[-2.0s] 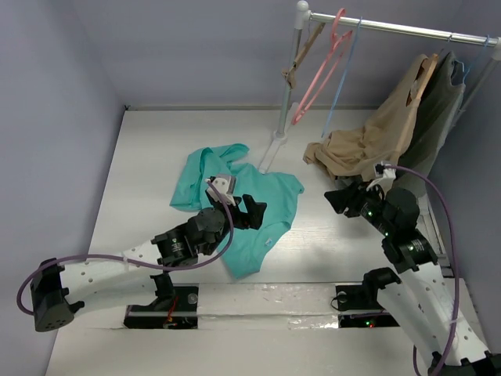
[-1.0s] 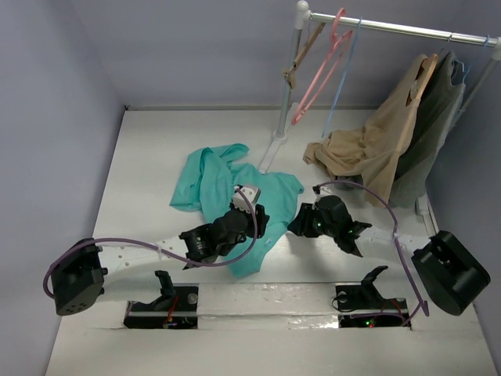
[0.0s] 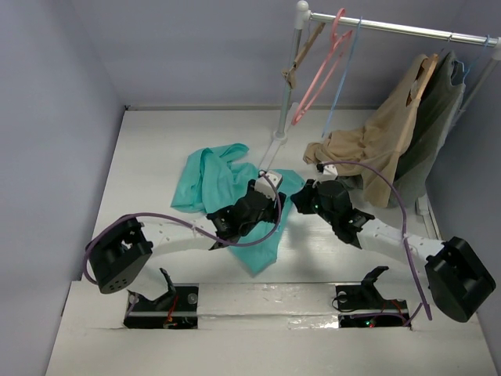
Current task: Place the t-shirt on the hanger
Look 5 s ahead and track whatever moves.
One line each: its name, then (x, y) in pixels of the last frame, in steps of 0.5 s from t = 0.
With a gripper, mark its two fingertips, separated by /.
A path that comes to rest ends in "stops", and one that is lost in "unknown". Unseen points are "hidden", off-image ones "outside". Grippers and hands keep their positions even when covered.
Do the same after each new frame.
blue wire hanger: (343, 78) (343, 78) (343, 78) (343, 78) (343, 78) (343, 78) (343, 78) (343, 78) (348, 79) (350, 80) (353, 104)
robot's left gripper: (267, 196)/(280, 203) (277, 189)/(284, 193) (270, 186)/(270, 186) (227, 175)/(227, 175) (258, 179)/(258, 179) (268, 172)/(268, 172) stops
robot's right gripper: (293, 195)/(293, 195) (294, 193)/(294, 193) (287, 186)/(287, 186) (243, 160)/(243, 160) (281, 173)/(287, 172) (309, 159)/(309, 159) (340, 81)/(361, 85) (338, 78)/(348, 78) (350, 78)/(352, 78) (354, 77)/(354, 77) (360, 100)/(360, 100)

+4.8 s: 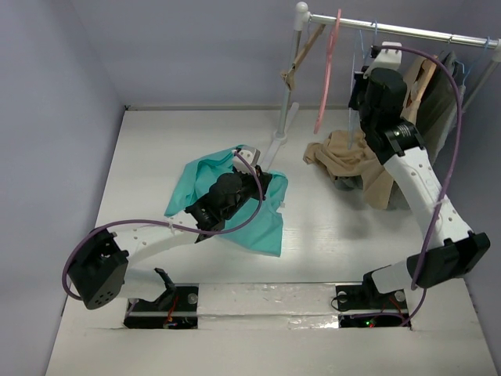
teal t-shirt: (232, 201) (232, 201) (232, 200) (235, 197) (236, 193) (236, 192) (236, 191) (236, 186) (241, 175) (250, 162) (262, 154)
blue wire hanger: (358, 85) (346, 133) (318, 191) (317, 209) (306, 209) (299, 209) (288, 197) (272, 183) (260, 166) (258, 148) (267, 144)
robot's left gripper: (270, 175)/(270, 175) (269, 174)/(269, 174) (264, 169)/(264, 169) (256, 156)/(256, 156) (259, 153)/(259, 153) (257, 153)/(257, 153) (259, 158)/(259, 158) (264, 170)/(264, 170) (257, 166)/(257, 166) (255, 173)/(255, 173) (258, 176)/(269, 180)
robot's right gripper: (363, 84)/(364, 84) (356, 120)/(356, 121) (320, 201)/(321, 201) (330, 212)/(330, 212) (314, 214)/(314, 213) (306, 212)/(306, 212) (298, 201)/(298, 201) (273, 189)/(273, 188) (275, 175)/(275, 175) (267, 162)/(267, 162) (280, 161)/(280, 161)

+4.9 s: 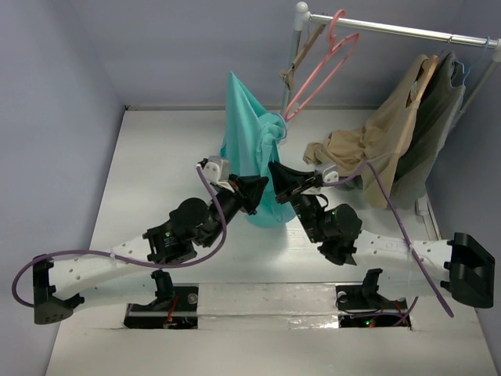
teal t-shirt: (256, 154) (278, 156) (289, 160) (282, 164) (284, 163) (278, 167) (283, 164) (278, 176) (266, 178) (261, 170) (272, 153)
blue wire hanger: (260, 143) (285, 149) (301, 154) (299, 157) (299, 156) (299, 160) (303, 161) (299, 162) (291, 160) (288, 155) (298, 147)
robot's left gripper: (265, 177)/(266, 177) (230, 148)/(248, 150) (252, 133)/(270, 137) (275, 135)/(275, 135) (266, 142)/(266, 142) (252, 130)/(269, 135) (274, 129)/(274, 129) (264, 145)/(264, 145) (254, 164)/(254, 164) (248, 173)/(248, 173) (237, 182)/(237, 182)
robot's right gripper: (272, 159)/(272, 159) (310, 165)/(310, 165) (309, 174)/(310, 174) (308, 176)/(308, 176) (309, 176)/(309, 176) (311, 180)/(311, 180) (312, 182)/(312, 182) (315, 179)/(315, 179) (305, 168)/(306, 168) (305, 159)/(305, 158) (314, 154)/(314, 154)

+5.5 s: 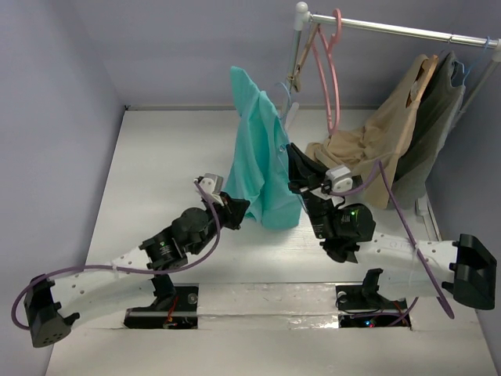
teal t-shirt: (265, 159) (274, 157) (269, 160) (262, 166) (262, 170) (258, 167) (253, 163) (249, 162) stops
blue wire hanger: (276, 137) (290, 136) (291, 143) (280, 151) (274, 156) (264, 152) (253, 147) (249, 146) stops
robot's left gripper: (247, 200)/(247, 200) (237, 178)/(252, 181) (251, 125)/(271, 123) (262, 128)/(278, 126) (271, 130)/(279, 128) (270, 138)/(270, 138) (251, 137)/(251, 137) stops
robot's right gripper: (291, 142)/(291, 142) (306, 146)/(307, 146) (312, 156)/(313, 156) (299, 163)/(299, 162) (287, 166)/(288, 166) (275, 178)/(275, 177) (292, 195)/(303, 187) (281, 196)/(294, 188) (271, 205)/(282, 196) (273, 202)/(273, 202) (268, 214)/(268, 214)

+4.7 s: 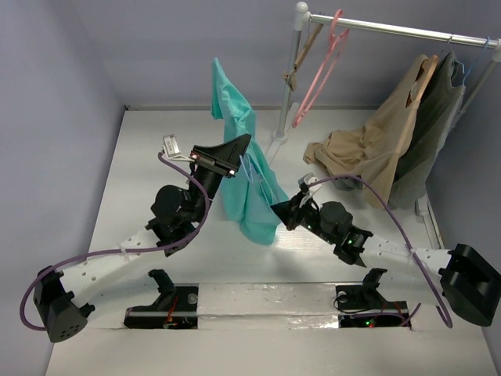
teal t-shirt: (247, 161) (247, 163) (243, 164) (247, 174) (248, 179) (248, 179) (248, 179) (247, 179) (246, 176) stops
blue wire hanger: (247, 143) (247, 143) (242, 143) (247, 154) (249, 160) (250, 160) (251, 159) (250, 159) (247, 154) (248, 154) (251, 156)
robot's left gripper: (247, 134)/(247, 134) (247, 132)/(247, 132) (241, 131)/(241, 131) (249, 150)/(249, 150) (247, 152)/(247, 152) (247, 150)/(247, 150) (250, 150)/(250, 150) (249, 150)/(249, 150) (245, 144)/(245, 144) (247, 145)/(247, 145) (251, 147)/(251, 147)
robot's right gripper: (272, 204)/(272, 204) (267, 220)/(267, 220) (265, 227)/(265, 227) (264, 230)/(275, 222) (262, 234)/(274, 223) (263, 239)/(275, 227) (259, 222)/(265, 216) (245, 214)/(263, 197) (264, 234)/(277, 223) (261, 222)/(266, 218) (256, 210)/(261, 207)

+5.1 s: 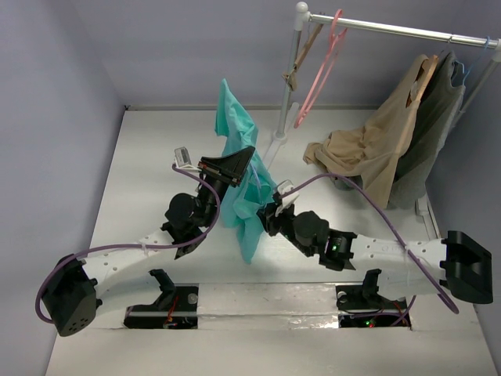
teal t-shirt: (245, 174) (247, 173) (250, 180) (262, 201) (267, 206) (267, 210) (265, 204) (263, 197) (275, 205) (290, 212) (308, 179)
blue wire hanger: (251, 156) (251, 157) (256, 164) (272, 179) (279, 185) (279, 190) (284, 192) (289, 194) (302, 195) (319, 193) (344, 153)
robot's left gripper: (251, 147)/(251, 147) (251, 148)/(251, 148) (237, 151)/(241, 145) (215, 131)/(231, 123) (233, 130)/(248, 125) (243, 127)/(247, 126) (237, 124)/(237, 124) (202, 106)/(202, 106) (197, 140)/(211, 134) (209, 151)/(223, 149) (209, 164)/(231, 167)
robot's right gripper: (256, 206)/(260, 203) (256, 195)/(260, 193) (265, 201)/(265, 201) (288, 219)/(288, 219) (292, 221)/(293, 221) (292, 224)/(293, 224) (296, 226)/(296, 226) (302, 229)/(302, 228) (314, 232)/(314, 232) (325, 216)/(326, 216) (359, 158)/(359, 158)

